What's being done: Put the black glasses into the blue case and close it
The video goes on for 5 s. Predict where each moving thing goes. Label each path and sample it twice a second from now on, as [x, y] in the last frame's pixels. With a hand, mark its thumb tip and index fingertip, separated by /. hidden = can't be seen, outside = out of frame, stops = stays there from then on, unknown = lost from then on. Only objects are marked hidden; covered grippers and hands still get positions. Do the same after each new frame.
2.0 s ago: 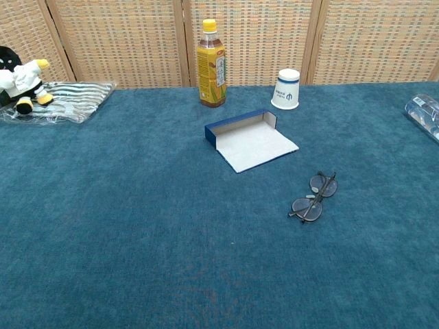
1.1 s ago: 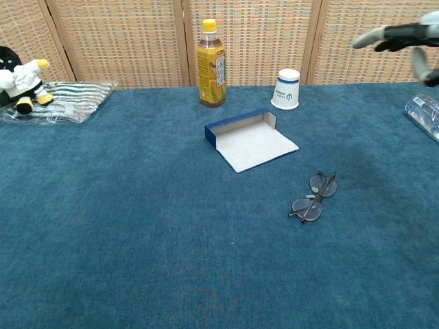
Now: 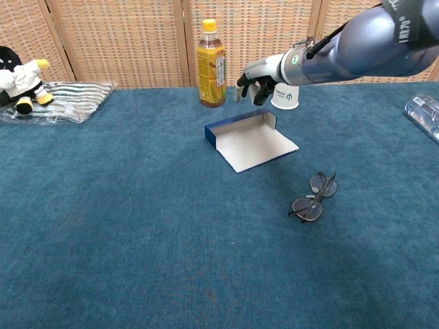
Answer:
blue glasses case: [250, 139] [250, 141] [263, 145] [265, 152] stops
five-fingered robot hand: [252, 87]/[237, 102] [241, 108]/[228, 119] [270, 106]/[259, 117] [287, 111]/[273, 125] [294, 92]/[272, 73] [333, 122]/[292, 83] [347, 183]/[304, 154] [331, 190]/[299, 170] [323, 193]/[297, 179] [319, 196]/[298, 186] [318, 199]/[304, 191]

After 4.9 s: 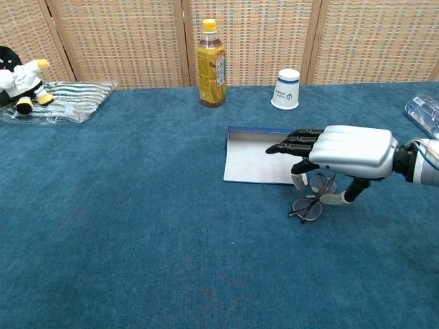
black glasses: [314, 197] [313, 197] [305, 190] [267, 158] [266, 147] [264, 149] [266, 148] stops
five-fingered robot hand: [319, 199]/[302, 190] [316, 199]/[311, 196] [307, 193]/[307, 189] [271, 157]/[272, 153] [265, 147]/[265, 142] [259, 147]/[261, 144] [260, 147]/[263, 143] [266, 148]/[266, 139] [270, 145]/[257, 120] [259, 150]/[238, 99] [255, 144]/[238, 93]

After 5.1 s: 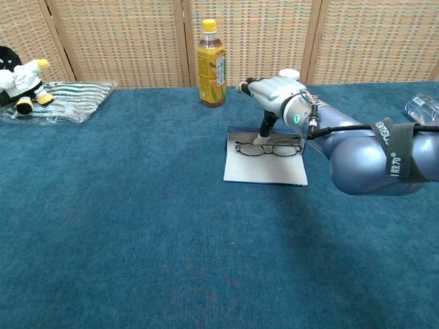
blue glasses case: [265, 156] [265, 156] [265, 156] [265, 156] [265, 156] [265, 156] [266, 152] [266, 145] [266, 140] [266, 143] [268, 153]
black glasses: [268, 148] [269, 145] [269, 145] [269, 145] [269, 145] [269, 145] [269, 142] [268, 140] [268, 139] [268, 142] [270, 152]
five-fingered robot hand: [254, 143]/[238, 91] [256, 129]/[244, 76] [263, 156]/[237, 107] [267, 175]/[237, 130] [264, 189]/[233, 146] [263, 187]/[235, 145] [265, 181]/[238, 140] [266, 169]/[244, 135] [265, 160]/[258, 145] [265, 159]/[266, 153] [274, 167]/[274, 161]

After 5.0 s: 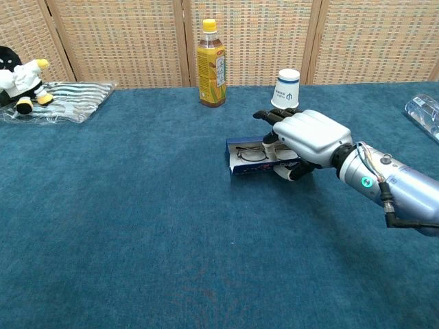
blue glasses case: [268, 153] [273, 191] [275, 190] [271, 172] [271, 159] [270, 152] [271, 145] [270, 149] [270, 149] [271, 150] [274, 153]
black glasses: [270, 152] [274, 189] [275, 186] [271, 172] [269, 158] [266, 155] hidden hidden hidden hidden hidden
five-fingered robot hand: [274, 167]/[274, 161] [287, 202]/[285, 195] [294, 194]/[290, 187] [285, 171]/[282, 161] [281, 161]/[276, 151] [274, 146]/[269, 136] [271, 137]/[258, 122] [274, 138]/[235, 102] [285, 160]/[240, 120] [277, 166]/[241, 131] [273, 166]/[245, 137]

